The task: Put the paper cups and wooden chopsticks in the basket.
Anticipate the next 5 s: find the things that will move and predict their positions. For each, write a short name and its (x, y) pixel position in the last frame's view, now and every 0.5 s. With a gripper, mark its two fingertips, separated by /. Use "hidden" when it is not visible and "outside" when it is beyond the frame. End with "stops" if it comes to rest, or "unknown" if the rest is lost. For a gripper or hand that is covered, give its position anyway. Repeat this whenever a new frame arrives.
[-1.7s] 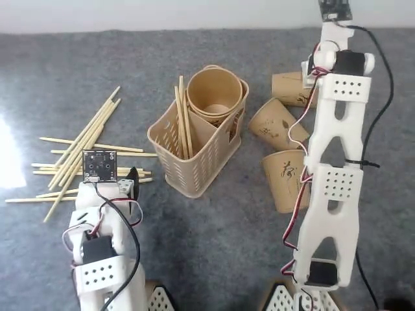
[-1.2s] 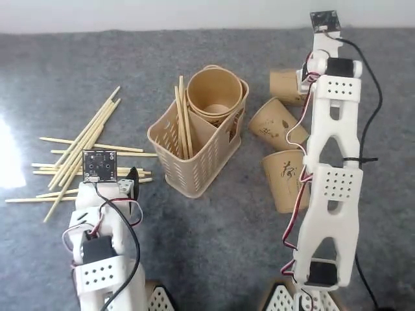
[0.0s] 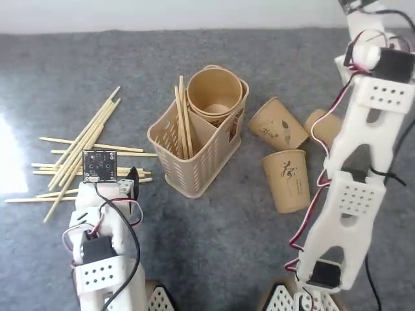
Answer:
brown paper cup: (333, 135) (336, 137) (336, 137) (336, 137) (336, 137) (355, 134) (357, 114) (354, 89) (297, 53) (253, 45) (228, 58)
right gripper: (346, 84)/(359, 80) (374, 95)/(390, 97) (363, 137)/(384, 142) (347, 147)/(368, 151) (346, 148)/(363, 152) (352, 144)/(360, 146) (355, 123)/(361, 121) (356, 97)/(362, 91) (308, 66)/(313, 59) (270, 59)/(274, 51) (248, 68)/(250, 61)

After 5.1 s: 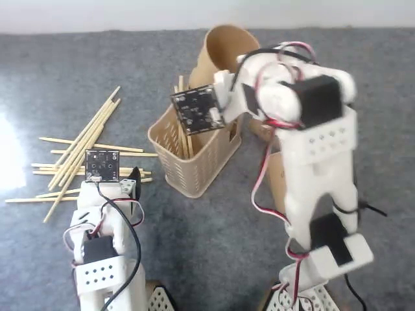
brown paper cup: (223, 61) (227, 78) (224, 73) (225, 67) (227, 67) (225, 75) (220, 84) (216, 90) stops
left gripper: (115, 168)/(136, 167) (115, 168)/(136, 167) (115, 168)/(136, 167) (115, 168)/(136, 167) (115, 168)/(136, 167) (115, 168)/(136, 167) (115, 168)/(136, 167) (115, 168)/(136, 167) (114, 168)/(136, 167) (107, 165)/(131, 165) (94, 164)/(120, 167)
right gripper: (243, 70)/(245, 63) (249, 82)/(247, 75) (245, 70)/(244, 63) (239, 65)/(243, 38) (206, 77)/(203, 54) (232, 60)/(235, 32) (225, 68)/(228, 43) (259, 74)/(268, 53) (331, 77)/(350, 62) (351, 114)/(370, 111) (330, 144)/(348, 144)

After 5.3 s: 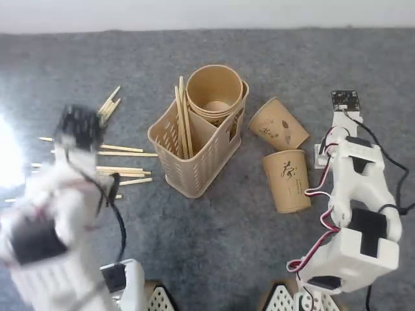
wooden chopstick: (87, 127) (87, 127) (87, 127) (86, 127) (85, 126) (77, 122) (73, 120) stops
wooden chopstick: (80, 143) (80, 143) (80, 143) (80, 143) (80, 143) (78, 143) (81, 143) (82, 140) (93, 129) (85, 113) (72, 93)
wooden chopstick: (82, 146) (82, 146) (82, 146) (82, 146) (82, 146) (80, 145) (83, 144) (85, 141) (96, 131) (88, 115) (74, 96)
wooden chopstick: (89, 143) (89, 143) (89, 143) (89, 143) (87, 143) (83, 142) (86, 141) (87, 139) (98, 128) (91, 113) (78, 93)
wooden chopstick: hidden hidden (74, 173) (72, 173) (68, 173) (63, 177) (67, 180) (67, 180) (73, 175) (73, 172) (80, 164)
wooden chopstick: (91, 144) (91, 144) (91, 144) (90, 141) (86, 140) stops
left gripper: (90, 168)/(117, 174) (87, 155)/(111, 162) (84, 141)/(105, 151) (83, 134)/(101, 144) (82, 136)/(94, 143) (76, 142)/(88, 150) (78, 141)/(86, 147) (82, 137)/(87, 142) (93, 126)/(98, 132) (85, 113)/(91, 118) (71, 93)/(77, 97)

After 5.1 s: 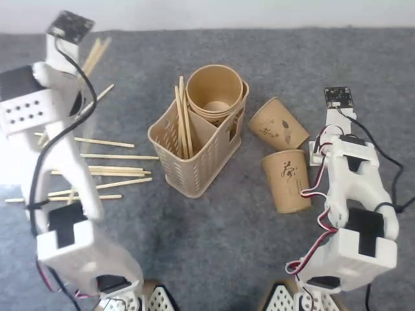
wooden chopstick: (69, 89) (64, 70) (83, 62) (134, 75) (163, 75) (174, 84) (176, 131) stops
wooden chopstick: (71, 92) (66, 73) (87, 83) (145, 155) (160, 154) stops
wooden chopstick: (75, 89) (68, 72) (88, 83) (156, 170) (215, 228) stops
wooden chopstick: (81, 162) (91, 172) (87, 173) hidden (87, 173) stops
left gripper: (68, 89)/(75, 93) (62, 70)/(70, 72) (79, 56)/(88, 55) (127, 51)/(138, 47) (156, 65)/(167, 60) (171, 79)/(181, 76) (154, 84)/(190, 91) (52, 123)/(95, 116) (76, 170)/(106, 167) (64, 211)/(89, 206) (43, 244)/(65, 236)
right gripper: (319, 148)/(337, 146) (319, 148)/(337, 146) (319, 148)/(337, 146) (319, 148)/(337, 146) (319, 148)/(337, 146) (319, 148)/(337, 146) (319, 148)/(337, 146) (319, 147)/(337, 146) (276, 153)/(288, 139) (226, 206)/(229, 187) (210, 239)/(210, 221)

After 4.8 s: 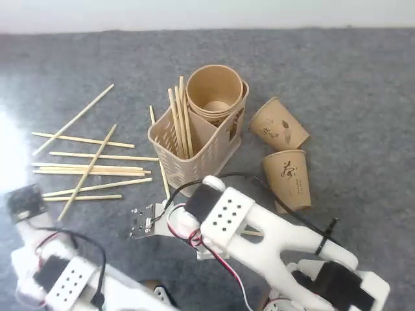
wooden chopstick: (215, 228) (215, 228) (215, 228) hidden hidden hidden hidden (167, 91) (177, 132) (183, 160) (183, 160)
left gripper: (47, 236)/(69, 229) (36, 255)/(59, 245) (32, 262)/(55, 251) (32, 262)/(55, 251) (32, 262)/(55, 251) (33, 262)/(55, 251) (34, 262)/(57, 251) (35, 261)/(58, 250) (39, 256)/(63, 247) (54, 205)/(82, 198) (82, 142)/(114, 138)
right gripper: (207, 241)/(207, 222) (215, 237)/(214, 220) (218, 233)/(218, 223) (216, 219)/(216, 213) (213, 198)/(213, 192) (207, 175)/(208, 169) (191, 145)/(196, 138) (175, 114)/(184, 106) (185, 105)/(199, 95) (249, 133)/(268, 125) (302, 164)/(323, 160)

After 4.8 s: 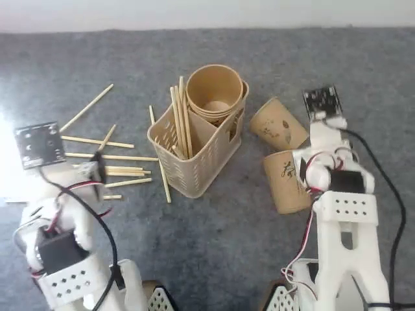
paper cup with calligraphy: (287, 180) (285, 179) (283, 179) (280, 178) (278, 178) (277, 178) (277, 178) (277, 178) (276, 178) (275, 177) (272, 176)
wooden chopstick: (160, 154) (160, 154) (160, 154) (160, 154) (159, 154) (157, 154) (143, 131) (130, 98) (146, 100) (162, 103) (173, 114)
wooden chopstick: (86, 173) hidden hidden hidden (85, 173) (85, 173) (75, 172) (59, 170) (59, 170) (59, 170) hidden
wooden chopstick: (104, 156) (104, 156) (104, 156) (104, 156) (103, 156) (101, 156) (98, 154) stops
left gripper: (67, 157)/(99, 152) (104, 118)/(136, 117) (117, 120)/(145, 119) (130, 122)/(154, 120) (140, 123)/(159, 121) (146, 122)/(156, 121) (134, 97)/(140, 96) (118, 63)/(126, 61) (136, 71)/(143, 69) (153, 80)/(161, 78) (139, 85)/(160, 82)
right gripper: (303, 159)/(324, 155) (301, 170)/(321, 167) (299, 171)/(319, 167) (297, 171)/(317, 167) (296, 171)/(316, 167) (295, 171)/(315, 167) (295, 171)/(314, 167) (295, 171)/(314, 167) (294, 171)/(313, 167) (294, 172)/(312, 168) (291, 173)/(308, 169)

